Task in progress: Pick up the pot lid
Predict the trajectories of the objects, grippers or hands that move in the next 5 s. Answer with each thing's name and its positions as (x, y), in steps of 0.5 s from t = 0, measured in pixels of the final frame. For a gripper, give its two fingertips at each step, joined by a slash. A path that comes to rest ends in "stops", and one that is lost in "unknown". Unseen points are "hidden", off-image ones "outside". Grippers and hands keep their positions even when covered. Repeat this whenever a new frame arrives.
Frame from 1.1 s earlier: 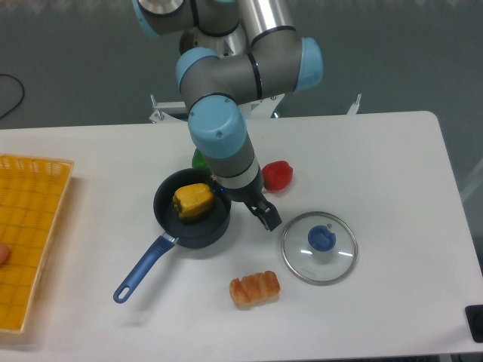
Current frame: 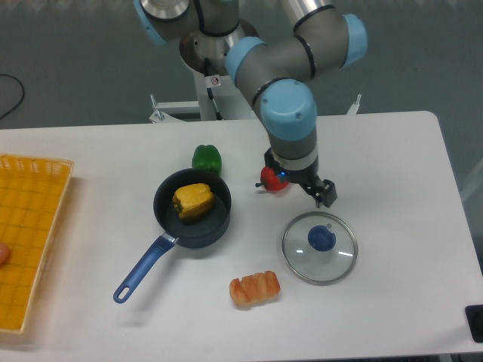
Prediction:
gripper: (319, 203)/(285, 180) (342, 212)/(307, 190) (354, 223)/(318, 202) (353, 242)/(319, 217) (347, 252)/(316, 225) (339, 253)/(310, 226) (336, 252)/(307, 225) (334, 252)/(305, 226) (332, 251)/(306, 227) (329, 249)/(309, 231) (328, 249)/(311, 232)

